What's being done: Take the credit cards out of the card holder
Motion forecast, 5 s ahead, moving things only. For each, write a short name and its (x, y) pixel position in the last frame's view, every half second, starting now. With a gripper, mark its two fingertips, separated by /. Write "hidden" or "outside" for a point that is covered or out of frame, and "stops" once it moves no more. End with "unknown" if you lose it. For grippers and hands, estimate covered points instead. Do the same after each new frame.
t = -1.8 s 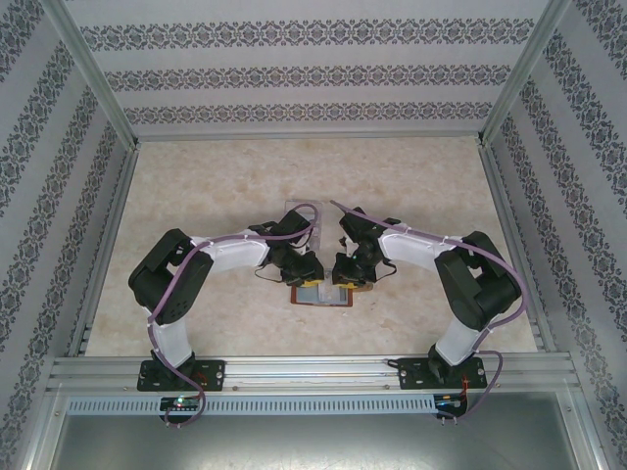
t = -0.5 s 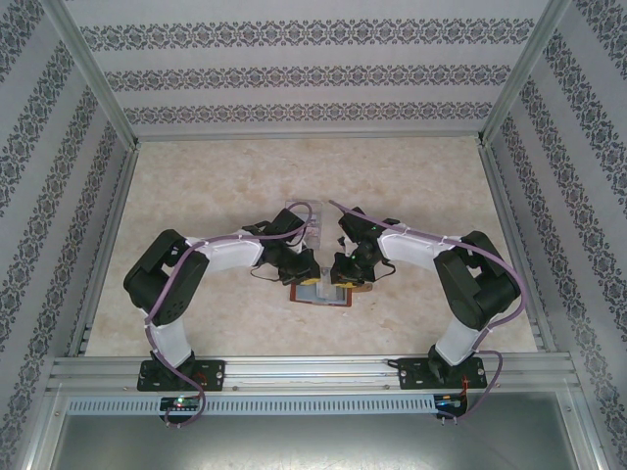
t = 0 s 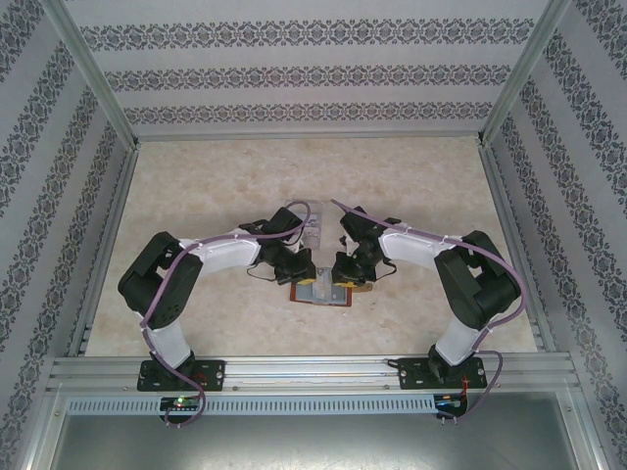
white patterned credit card: (321, 283) (312, 279) (305, 270) (295, 253) (299, 228) (300, 220) stops
robot's left gripper: (317, 282)/(318, 281) (312, 273)/(312, 273) (307, 264)/(307, 264) (301, 247)/(301, 247) (304, 215)/(304, 215) (305, 211)/(305, 211) (305, 217)/(305, 217) (306, 205)/(306, 211) (300, 188)/(304, 193) (322, 195)/(323, 195) (334, 235)/(334, 235)
robot's right gripper: (337, 284)/(343, 286) (338, 284)/(345, 285) (346, 279)/(353, 280) (349, 276)/(355, 277) (352, 272)/(358, 273) (355, 270)/(361, 271) (357, 268)/(364, 269) (358, 268)/(364, 269) (354, 267)/(360, 268) (352, 273)/(358, 275) (353, 277)/(355, 278)

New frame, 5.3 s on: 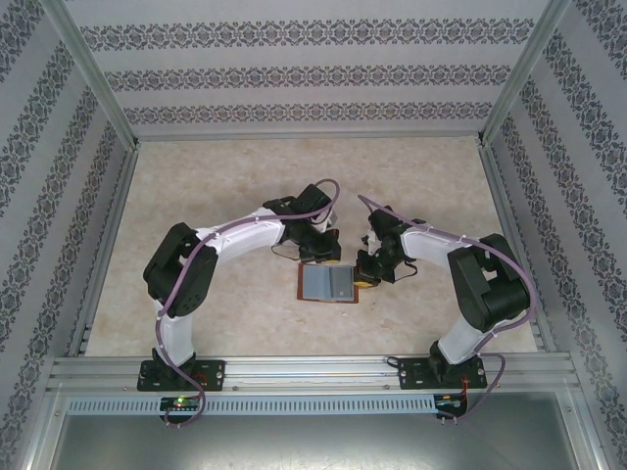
robot's left gripper: (343, 262)/(343, 262) (350, 281)/(350, 281) (346, 285)/(351, 283) (341, 284)/(341, 284) (340, 285)/(340, 285) (336, 277)/(337, 277) (318, 286)/(319, 286) (321, 288)/(321, 288) (322, 281)/(327, 279) (321, 289)/(324, 288) (321, 289)/(324, 288)
robot's right gripper: (356, 284)/(356, 284) (355, 284)/(356, 284) (355, 284)/(356, 284) (353, 283)/(355, 283) (341, 279)/(344, 280) (339, 280)/(343, 282) (337, 279)/(343, 282) (334, 279)/(342, 283) stops

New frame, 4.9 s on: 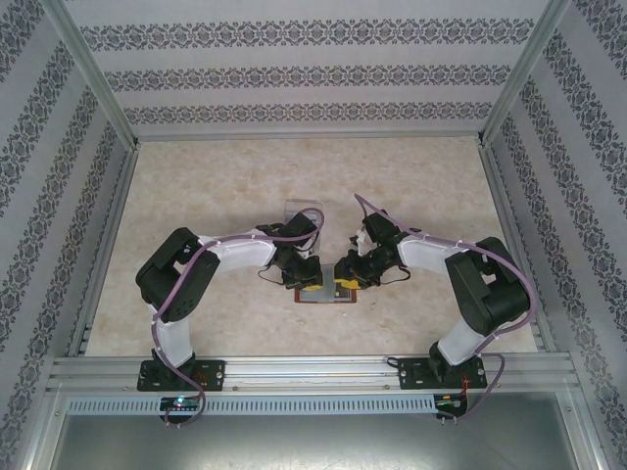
robot's left gripper: (321, 289)/(323, 288) (307, 272)/(310, 271) (288, 266)/(291, 264) (287, 265)/(290, 263) (290, 265)/(293, 264) (316, 273)/(318, 272) (331, 280)/(332, 279) stops
robot's right gripper: (334, 281)/(342, 285) (325, 279)/(333, 283) (310, 274)/(318, 277) (301, 286)/(310, 288) (301, 279)/(309, 282) (332, 267)/(340, 271) (340, 280)/(347, 283) stops

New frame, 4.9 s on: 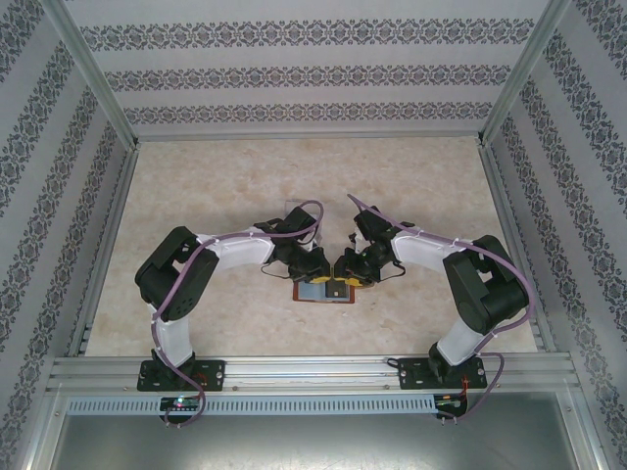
black credit card: (336, 282) (336, 282) (335, 282) (335, 282) (334, 282) (333, 283) (332, 283) (333, 283) (331, 283) (323, 283) (314, 284)
robot's left gripper: (330, 281)/(333, 280) (330, 284)/(334, 282) (331, 284)/(336, 282) (331, 284)/(335, 283) (328, 283)/(333, 281) (324, 285)/(330, 283) (325, 288)/(330, 286) (327, 287)/(329, 286) (326, 287)/(327, 286) (316, 285)/(317, 285) (309, 286)/(310, 286)

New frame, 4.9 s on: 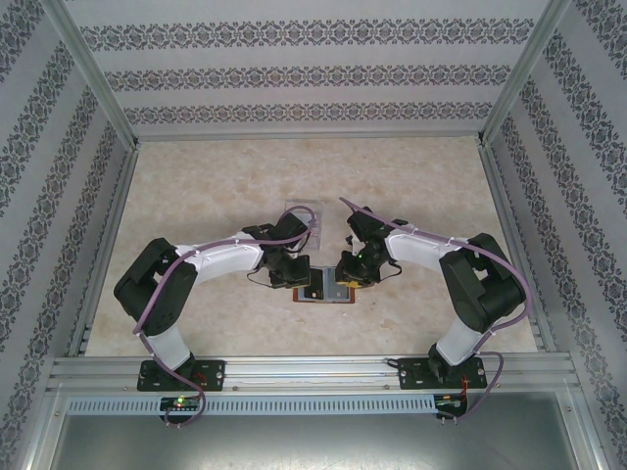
black credit card: (313, 284) (317, 283) (319, 283) (317, 277) (315, 267) (312, 254) (307, 239) (302, 223) (300, 214) (300, 207) (301, 205)
robot's left gripper: (308, 286)/(310, 286) (316, 284)/(318, 284) (321, 284)/(322, 284) (318, 279)/(318, 279) (316, 272)/(317, 272) (303, 262)/(303, 262) (299, 233)/(299, 233) (301, 221)/(301, 222) (302, 225)/(302, 225) (302, 211)/(302, 211) (303, 205)/(303, 206)
robot's right gripper: (339, 284)/(347, 285) (339, 284)/(347, 286) (339, 284)/(347, 286) (341, 284)/(349, 286) (346, 274)/(354, 276) (354, 267)/(362, 269) (359, 264)/(367, 266) (364, 262)/(371, 264) (366, 260)/(374, 262) stops

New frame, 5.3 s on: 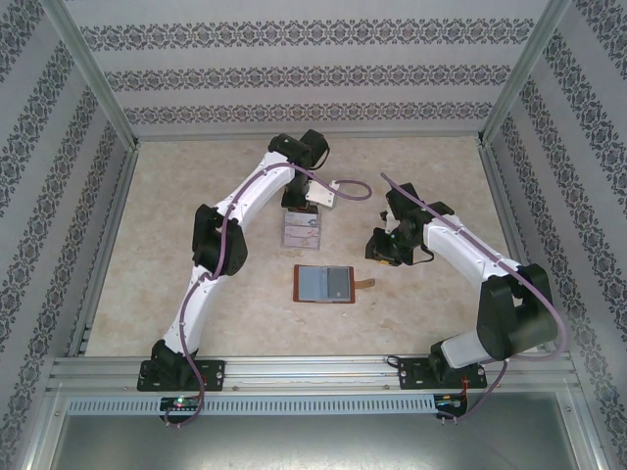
robot's left gripper: (304, 208)/(304, 208) (305, 200)/(304, 207) (306, 190)/(305, 198) (308, 184)/(311, 189) (308, 202)/(312, 203) (330, 252)/(331, 252) (337, 268)/(337, 268) (346, 277)/(346, 277) (346, 282)/(346, 282) (347, 285)/(347, 285) (338, 288)/(341, 288)
robot's right gripper: (369, 259)/(377, 262) (369, 260)/(377, 262) (369, 261)/(377, 264) (365, 259)/(373, 262) (357, 265)/(364, 267) (353, 273)/(356, 275) (350, 282)/(350, 282) stops

